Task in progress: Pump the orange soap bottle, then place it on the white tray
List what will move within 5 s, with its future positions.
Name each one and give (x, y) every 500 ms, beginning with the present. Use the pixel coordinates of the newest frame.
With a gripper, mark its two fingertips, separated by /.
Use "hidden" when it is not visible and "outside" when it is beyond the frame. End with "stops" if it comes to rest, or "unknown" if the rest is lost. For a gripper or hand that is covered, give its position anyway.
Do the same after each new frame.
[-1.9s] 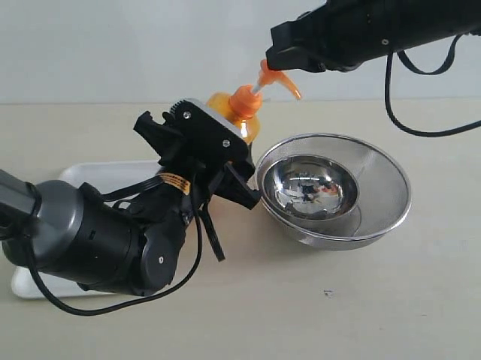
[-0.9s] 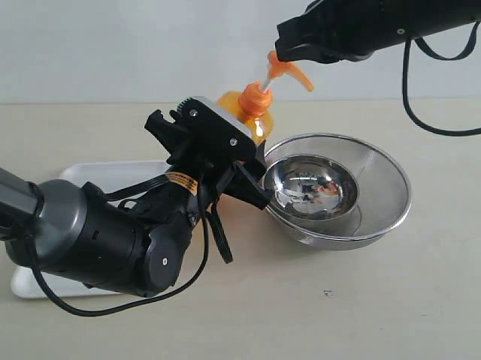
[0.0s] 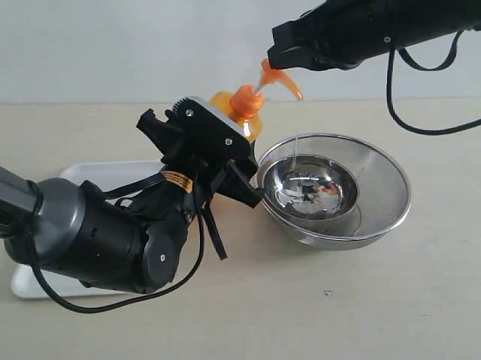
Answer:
orange soap pump bottle: (217, 155) (219, 154) (221, 152) (222, 151) (222, 151) (222, 150) (203, 149) (192, 150) (193, 155) stops
robot's left gripper: (209, 112)/(249, 141) (212, 112)/(252, 141) (214, 112)/(256, 140) (212, 111)/(256, 137) (212, 111)/(255, 136) (211, 111)/(255, 135) (186, 111)/(234, 125) (166, 128)/(215, 131) stops
robot's right gripper: (271, 72)/(272, 72) (282, 59)/(285, 59) (316, 3)/(331, 0) outside outside (477, 94)/(478, 94) stops

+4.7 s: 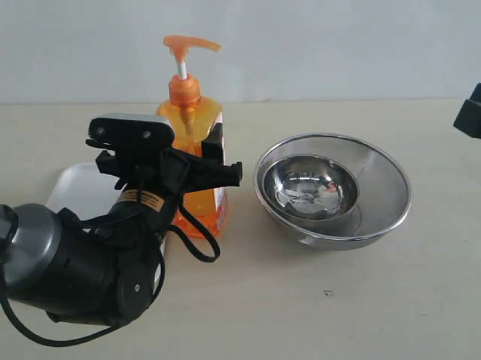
orange soap pump bottle: (193, 155) (193, 155) (194, 155) (191, 145) (163, 126) (110, 119) (71, 134) (74, 141) (75, 144) stops
robot's left gripper: (167, 127)/(216, 131) (166, 128)/(215, 131) (169, 127)/(218, 132) (164, 117)/(215, 124) (141, 90)/(196, 95) (53, 84)/(113, 82) (27, 93)/(86, 89) (38, 108)/(96, 105) (34, 109)/(91, 104) (38, 112)/(94, 109) (41, 109)/(96, 107)

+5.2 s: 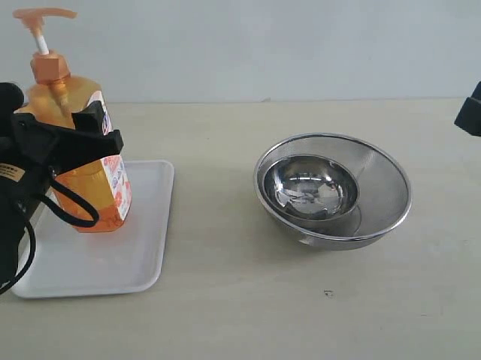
orange soap pump bottle: (77, 146) (75, 147) (78, 153) (81, 156) (80, 156) (80, 156) (80, 156) (79, 162) stops
robot's left gripper: (41, 110)/(96, 106) (39, 111)/(94, 107) (46, 122)/(100, 120) (47, 125)/(100, 122) (45, 125)/(99, 122) (45, 125)/(99, 122) (46, 125)/(99, 122) (40, 120)/(104, 119) (31, 114)/(96, 114) (11, 102)/(79, 100) (12, 99)/(80, 98)

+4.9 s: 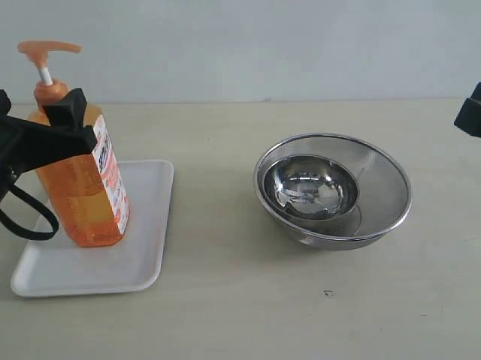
robot's left gripper: (10, 97)/(78, 96) (17, 99)/(85, 104) (8, 148)/(45, 151) outside/(9, 188) outside/(10, 193) outside/(10, 193) outside/(2, 189) outside outside outside outside

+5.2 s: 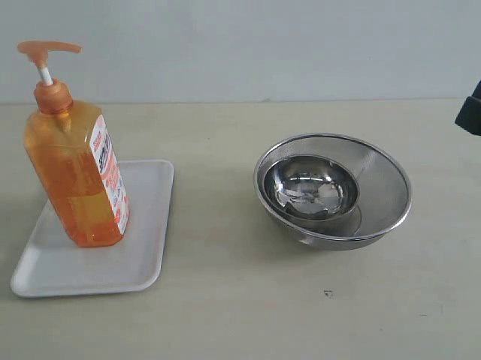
robot's right gripper: (478, 93)/(478, 93) (478, 93)/(478, 93) (478, 93)/(478, 93) (478, 93)/(478, 93) (478, 93)/(478, 93) (478, 93)/(478, 93) outside outside outside outside outside

